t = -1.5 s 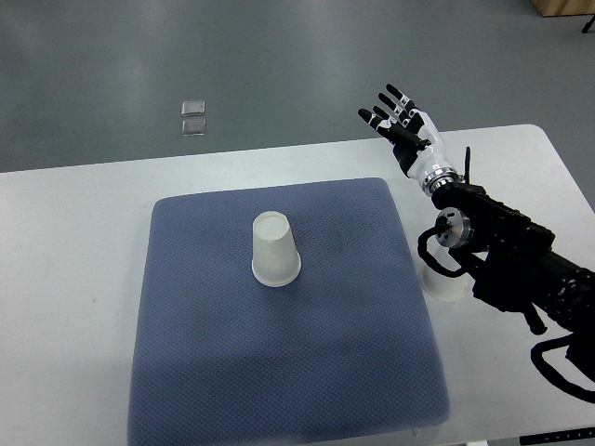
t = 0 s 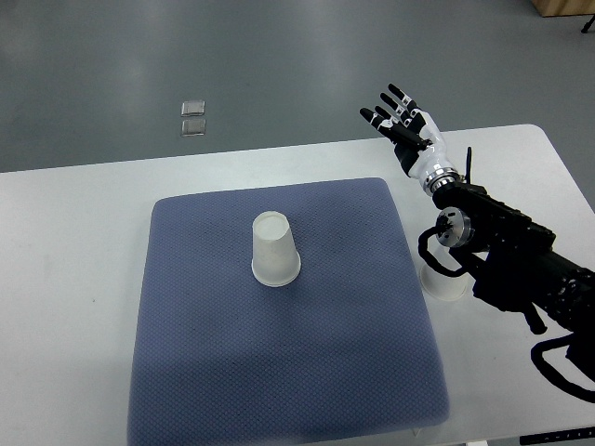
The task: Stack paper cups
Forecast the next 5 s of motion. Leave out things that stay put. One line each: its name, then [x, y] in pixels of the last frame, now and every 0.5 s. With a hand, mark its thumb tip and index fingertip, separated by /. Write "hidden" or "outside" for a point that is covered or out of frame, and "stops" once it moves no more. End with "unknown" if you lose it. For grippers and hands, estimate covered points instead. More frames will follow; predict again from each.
white paper cup: [449, 268] [449, 268] [449, 268] [449, 268] [449, 268] [449, 268] [449, 268] [450, 269] [451, 258] [431, 205] [363, 186]
right robot hand: [362, 111]/[390, 85] [373, 94]/[398, 51] [425, 150]/[414, 80] [494, 253]/[438, 197] [479, 278]/[417, 238] [482, 281]/[422, 245] [474, 284]/[419, 251] [463, 279]/[427, 261] [462, 267]/[430, 252] [443, 214]/[409, 199] [376, 192]/[338, 183]

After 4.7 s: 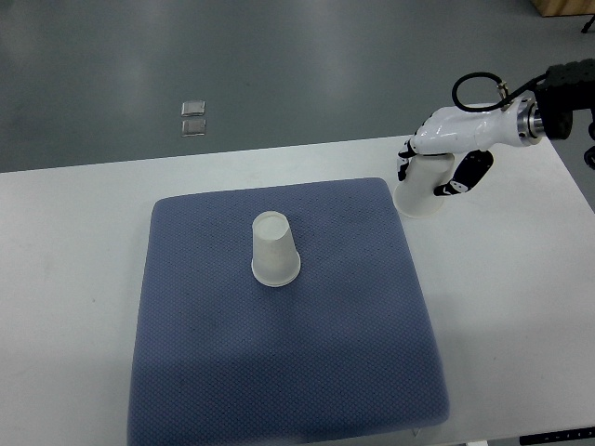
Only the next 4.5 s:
white paper cup: [423, 184] [323, 188] [291, 196] [273, 207] [271, 218] [270, 228] [274, 242] stops
right robot hand: [435, 192]/[401, 178] [336, 192]/[296, 186] [303, 202]/[264, 196] [283, 213]/[245, 208] [280, 224]/[244, 219] [280, 229]/[236, 221] [286, 232]/[226, 215] [297, 213]/[236, 185] [328, 148]/[304, 110] [358, 83]/[372, 35]

